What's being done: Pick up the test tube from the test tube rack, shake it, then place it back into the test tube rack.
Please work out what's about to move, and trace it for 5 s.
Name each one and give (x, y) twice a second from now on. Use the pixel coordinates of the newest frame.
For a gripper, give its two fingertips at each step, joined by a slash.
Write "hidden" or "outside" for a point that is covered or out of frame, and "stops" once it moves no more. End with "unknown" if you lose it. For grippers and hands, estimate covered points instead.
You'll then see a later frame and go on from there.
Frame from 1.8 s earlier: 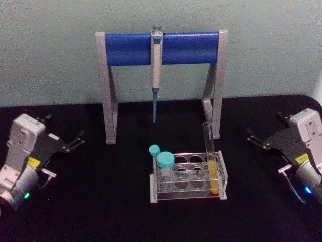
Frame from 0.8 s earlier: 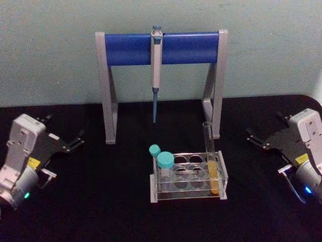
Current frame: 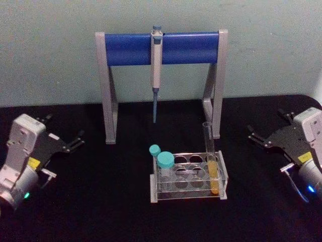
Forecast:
robot's right gripper: (251, 127)/(280, 110) (251, 119)/(280, 101) (227, 132)/(251, 107) (209, 145)/(230, 121) (204, 149)/(224, 127) (202, 152)/(221, 131) (202, 152)/(220, 132) (201, 153)/(220, 132) (201, 154)/(219, 132) (202, 152)/(218, 133) (206, 147)/(214, 137)

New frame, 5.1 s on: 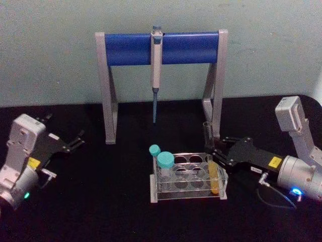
glass test tube with orange liquid: (211, 158) (211, 158) (211, 157) (212, 152) (218, 133) (216, 127) (212, 123) (208, 119) (231, 120) (221, 106) (224, 106)
robot's right gripper: (208, 145)/(213, 139) (208, 145)/(213, 140) (208, 145)/(213, 140) (210, 140)/(214, 135) (218, 122)/(223, 116) (228, 100)/(234, 94) (213, 88)/(218, 83) (209, 103)/(213, 97) (234, 113)/(238, 106) (222, 93)/(227, 87) (206, 93)/(210, 87)

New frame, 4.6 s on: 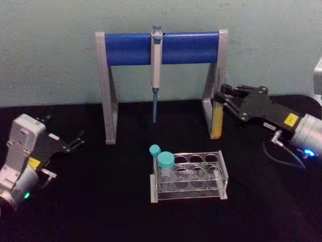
glass test tube with orange liquid: (219, 103) (224, 106) (230, 109) (230, 111) (209, 109) (208, 123) (230, 118) (215, 109) (210, 115) (221, 124) (220, 133)
robot's right gripper: (218, 92)/(223, 86) (206, 96)/(210, 90) (224, 114)/(228, 108) (231, 98)/(236, 93) (208, 94)/(212, 88) (209, 116)/(213, 110) (231, 107)/(236, 100) (214, 92)/(219, 86) (211, 100)/(215, 94) (223, 110)/(227, 105) (220, 120)/(225, 114)

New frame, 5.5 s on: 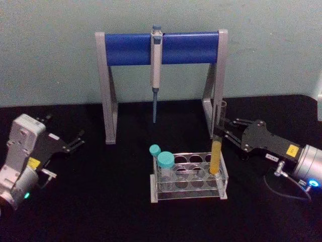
glass test tube with orange liquid: (218, 138) (217, 144) (216, 149) (215, 153) (214, 157) (213, 159) (213, 159) (213, 159) (210, 159) stops
robot's right gripper: (218, 125)/(222, 120) (217, 131)/(221, 126) (216, 137)/(220, 131) (214, 141)/(218, 136) (213, 145)/(217, 140) (212, 146)/(216, 141) (212, 146)/(216, 141) (212, 147)/(216, 141) (207, 151)/(218, 137) (205, 155)/(222, 133) (217, 131)/(237, 109)

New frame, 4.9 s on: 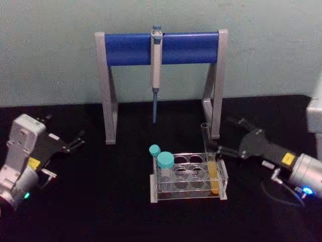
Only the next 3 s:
robot's right gripper: (209, 144)/(227, 121) (262, 98)/(292, 88) (258, 131)/(287, 121) stops

